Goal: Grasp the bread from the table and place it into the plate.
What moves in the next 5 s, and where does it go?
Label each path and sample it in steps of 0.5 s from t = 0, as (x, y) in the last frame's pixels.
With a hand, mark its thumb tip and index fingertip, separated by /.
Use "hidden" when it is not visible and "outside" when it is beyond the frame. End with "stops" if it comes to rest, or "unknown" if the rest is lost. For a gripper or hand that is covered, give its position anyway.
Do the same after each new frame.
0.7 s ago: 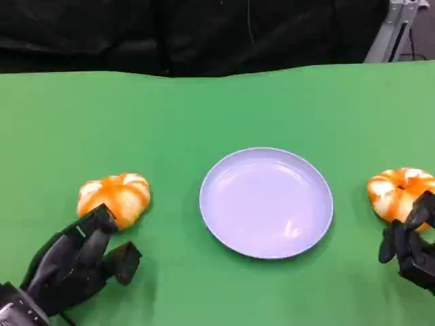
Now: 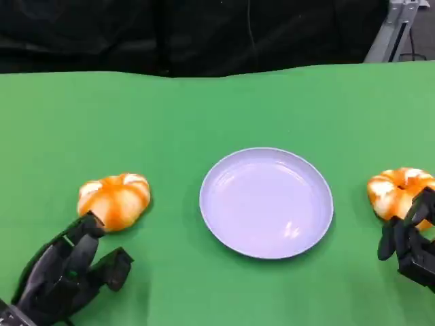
orange striped bread roll: (113, 201) (113, 201) (113, 201) (113, 201) (113, 201) (113, 201) (113, 201) (114, 201) (116, 203) (134, 196) (178, 173)
left robot hand: (116, 286)/(101, 232) (131, 248)/(131, 192) (130, 224)/(137, 158) (133, 222)/(143, 146) (135, 227)/(145, 166) (131, 228)/(137, 176) (129, 226)/(133, 177) (129, 226)/(131, 180) (129, 225)/(133, 182) (141, 217)/(149, 180) (178, 200)/(189, 164)

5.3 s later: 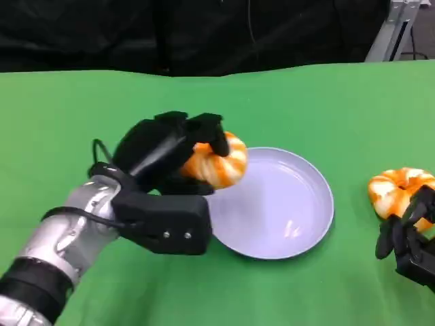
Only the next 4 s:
orange striped bread roll: (212, 160) (251, 173) (255, 192) (257, 200) (256, 209) stops
left robot hand: (211, 190)/(224, 153) (246, 201)/(263, 166) (250, 217)/(270, 186) (251, 221)/(276, 183) (251, 214)/(277, 160) (248, 203)/(257, 152) (182, 244)/(176, 199) (136, 271)/(117, 227) (136, 255)/(103, 221)

